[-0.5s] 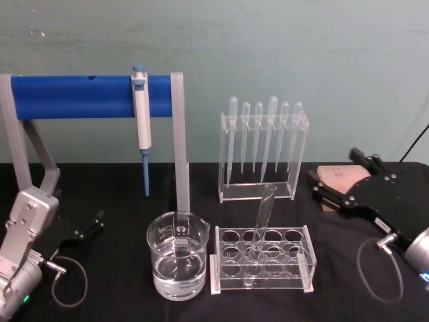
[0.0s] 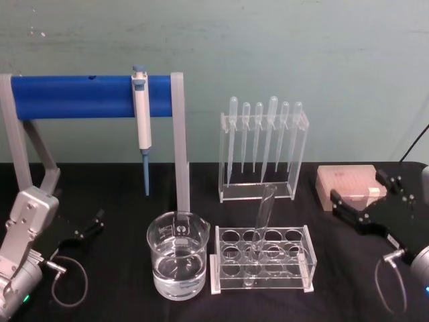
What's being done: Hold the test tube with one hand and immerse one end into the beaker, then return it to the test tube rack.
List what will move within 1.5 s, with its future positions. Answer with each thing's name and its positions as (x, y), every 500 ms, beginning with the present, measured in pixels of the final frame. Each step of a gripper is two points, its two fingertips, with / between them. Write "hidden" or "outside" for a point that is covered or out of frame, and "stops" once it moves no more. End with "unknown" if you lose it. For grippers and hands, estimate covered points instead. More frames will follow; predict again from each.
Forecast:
robot's right gripper: (334, 195)/(377, 175) (336, 222)/(376, 203) (332, 229)/(371, 209) (332, 229)/(370, 208)

